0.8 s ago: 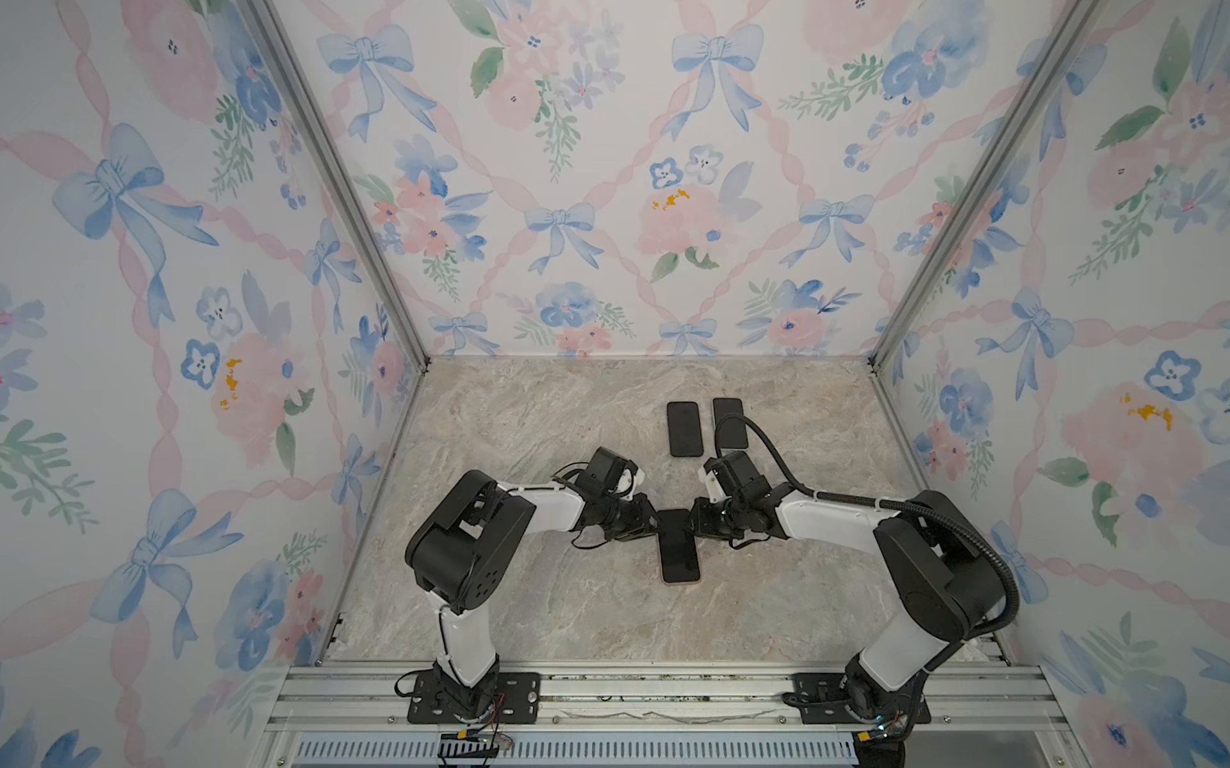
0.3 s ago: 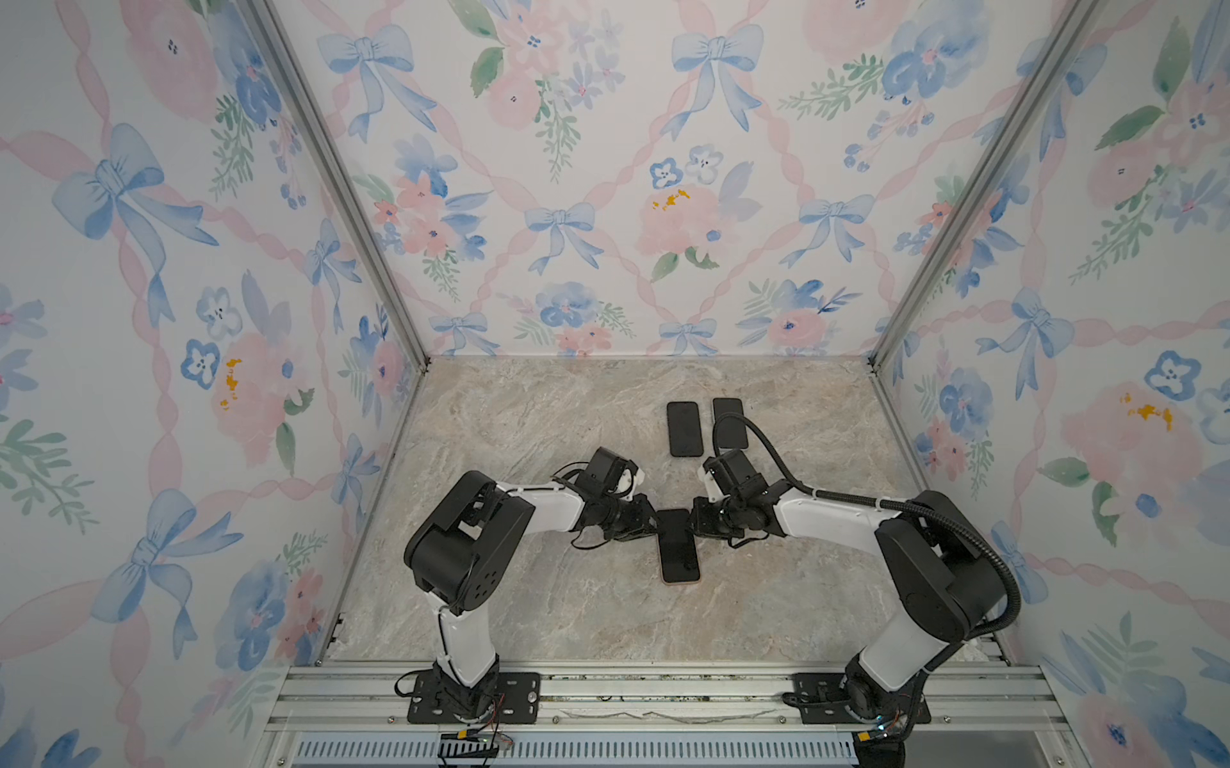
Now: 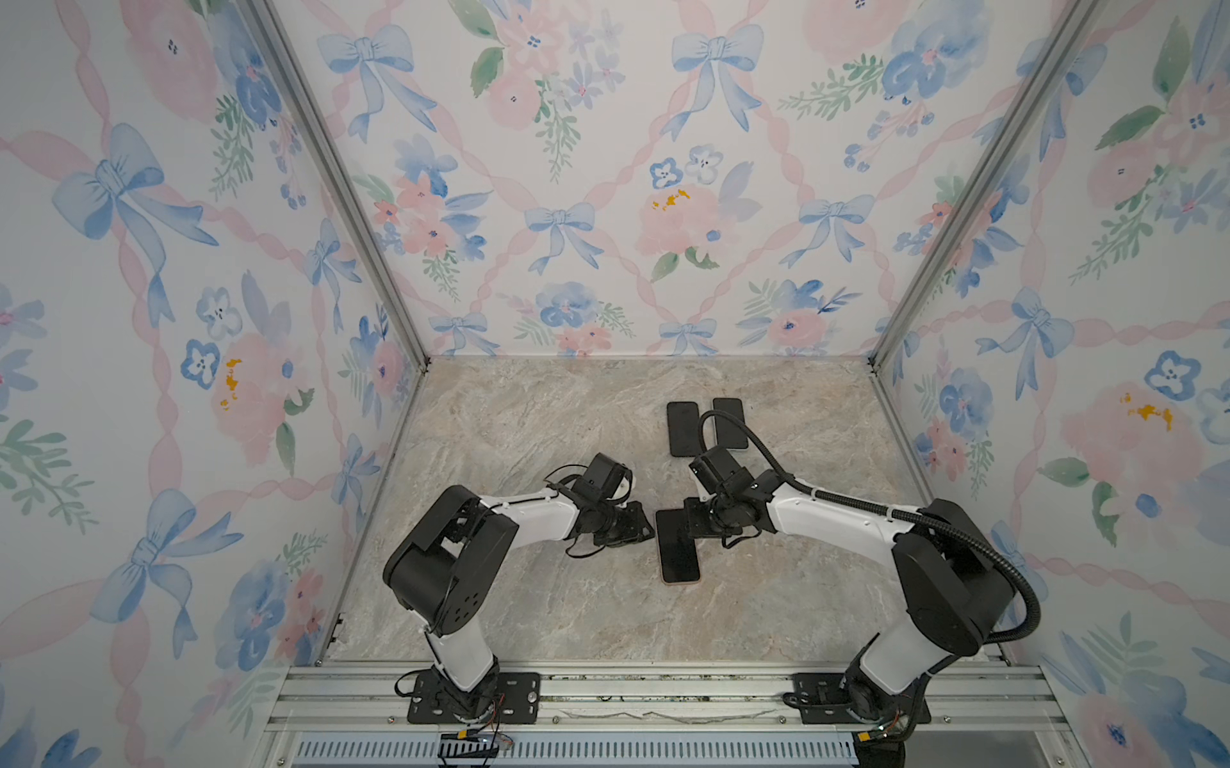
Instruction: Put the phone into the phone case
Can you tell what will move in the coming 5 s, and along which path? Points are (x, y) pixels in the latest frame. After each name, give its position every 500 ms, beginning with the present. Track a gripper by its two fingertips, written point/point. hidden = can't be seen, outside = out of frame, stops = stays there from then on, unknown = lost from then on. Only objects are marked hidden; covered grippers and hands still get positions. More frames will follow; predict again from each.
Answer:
black phone in case: (678, 545) (678, 545) (678, 545) (678, 545) (677, 531) (670, 475) (659, 433) (648, 429) stops
robot's left gripper: (642, 537)/(653, 534) (612, 544)/(629, 541) (597, 556)/(620, 552) (597, 556)/(620, 551) (599, 555)/(621, 550) (608, 509)/(629, 502) (603, 472)/(622, 465) (598, 474)/(617, 466) stops
robot's right gripper: (681, 527)/(696, 527) (669, 534)/(694, 530) (654, 550)/(701, 543) (658, 556)/(696, 552) (659, 548)/(694, 545) (655, 467)/(688, 468) (640, 431)/(670, 432) (636, 432)/(666, 435) (632, 432)/(661, 435) stops

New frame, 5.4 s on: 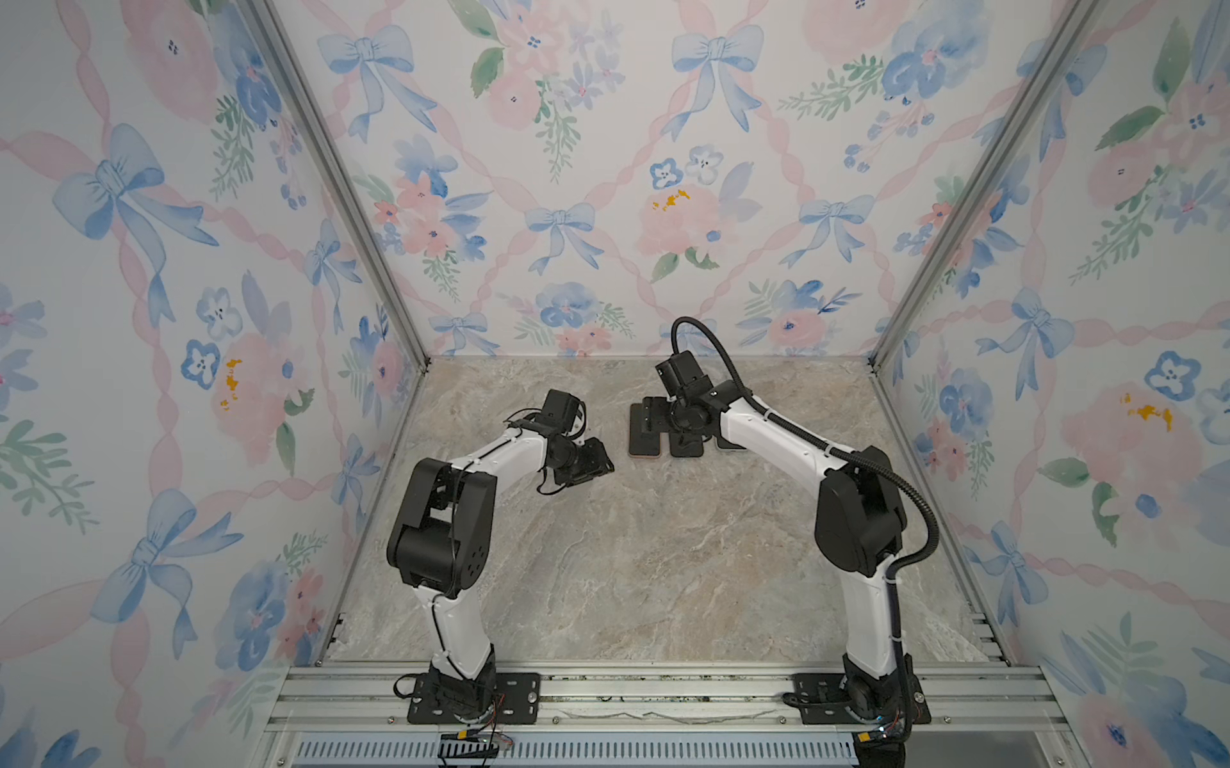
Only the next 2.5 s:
robot's left gripper: (594, 476)/(613, 469) (584, 465)/(608, 463) (546, 473)/(593, 477) (494, 465)/(542, 467) (484, 467)/(530, 469) (484, 463)/(530, 465)
robot's right gripper: (644, 416)/(681, 417) (715, 439)/(755, 438) (800, 473)/(853, 479) (792, 483)/(842, 483) (790, 467)/(837, 467) (789, 461)/(835, 461)

